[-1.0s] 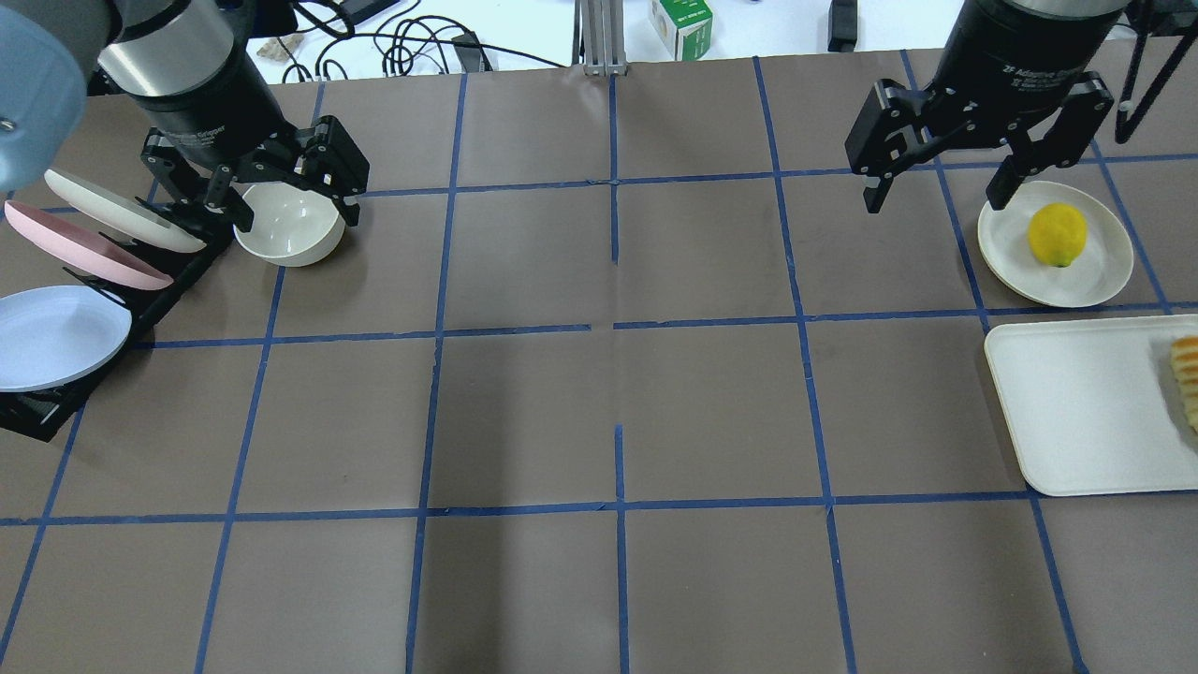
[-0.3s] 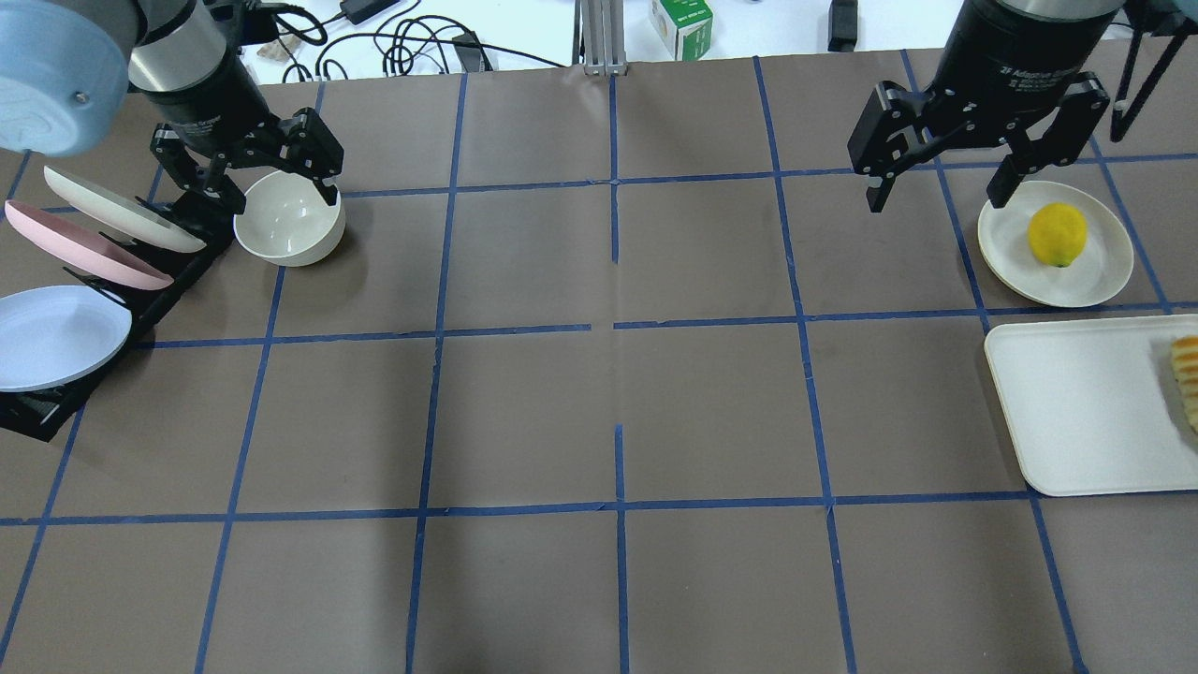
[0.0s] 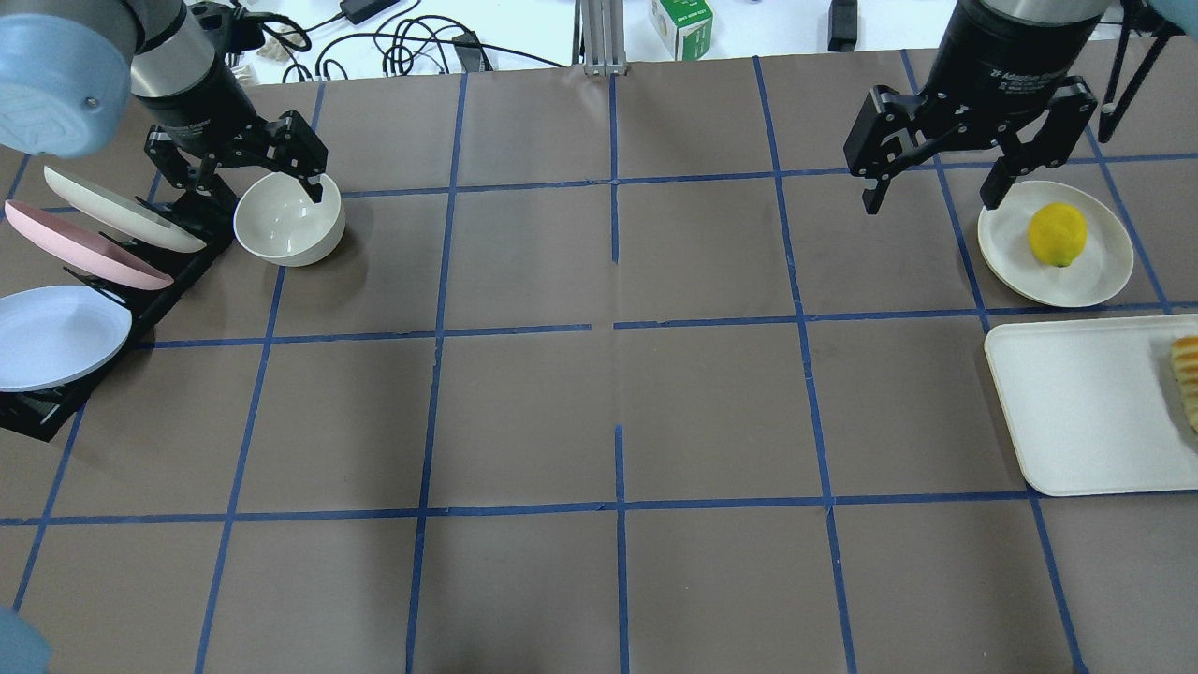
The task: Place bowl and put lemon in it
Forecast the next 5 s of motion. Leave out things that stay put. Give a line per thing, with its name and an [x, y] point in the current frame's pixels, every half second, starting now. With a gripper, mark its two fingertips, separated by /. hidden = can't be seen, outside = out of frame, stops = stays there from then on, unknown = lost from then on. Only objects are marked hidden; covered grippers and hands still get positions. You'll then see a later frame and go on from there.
white bowl: [288, 217] [288, 217] [288, 217] [290, 218] [292, 220] [304, 215] [411, 208] [528, 222] [593, 259] [608, 288] [607, 295]
yellow lemon: [1058, 234] [1058, 234] [1058, 234] [1058, 234] [1058, 234] [1062, 236] [1075, 233] [1090, 218] [1081, 187] [1037, 164] [955, 153]
robot's left gripper: [224, 205]/[299, 198] [195, 196]/[262, 188] [221, 215]/[281, 215] [230, 228]/[284, 230] [250, 231]/[262, 232] [255, 215]/[255, 215] [347, 199]/[347, 199] [484, 239]/[484, 239] [549, 280]/[549, 280] [554, 306]/[554, 306] [501, 271]/[544, 261]
robot's right gripper: [872, 210]/[977, 207] [961, 182]/[1055, 185] [1044, 199]/[1126, 200] [1055, 211]/[1128, 210] [1038, 224]/[1109, 229] [1030, 235]/[1095, 241] [1039, 243]/[1086, 248] [1061, 222]/[1112, 227] [1050, 195]/[1106, 199] [1002, 172]/[1060, 173] [917, 160]/[976, 161]

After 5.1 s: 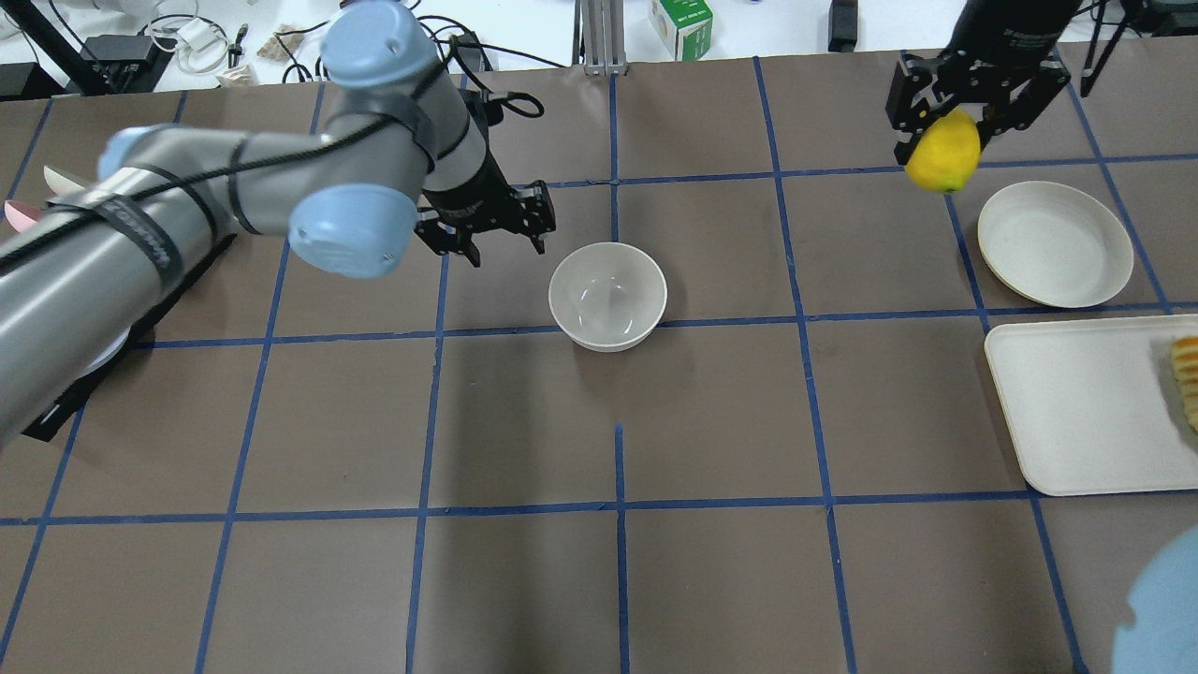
yellow lemon: [943, 152] [790, 168] [686, 208] [623, 247] [608, 278] [607, 291] [612, 301] stops
robot's left gripper: [485, 261]/[536, 250] [339, 213]/[430, 209] [293, 206]/[387, 214] [279, 227]/[376, 234] [252, 223]/[349, 225] [253, 224]/[350, 224] [252, 221]/[349, 222] [251, 217]/[348, 218] stops
robot's right gripper: [899, 160]/[958, 161] [739, 182]/[796, 181] [628, 229]/[682, 228] [594, 251]/[642, 252] [582, 284]/[628, 285] [583, 294]/[629, 295] [590, 308]/[634, 309] [585, 305]/[640, 306] [605, 256]/[677, 260] [725, 212]/[807, 221] [837, 199]/[938, 214]

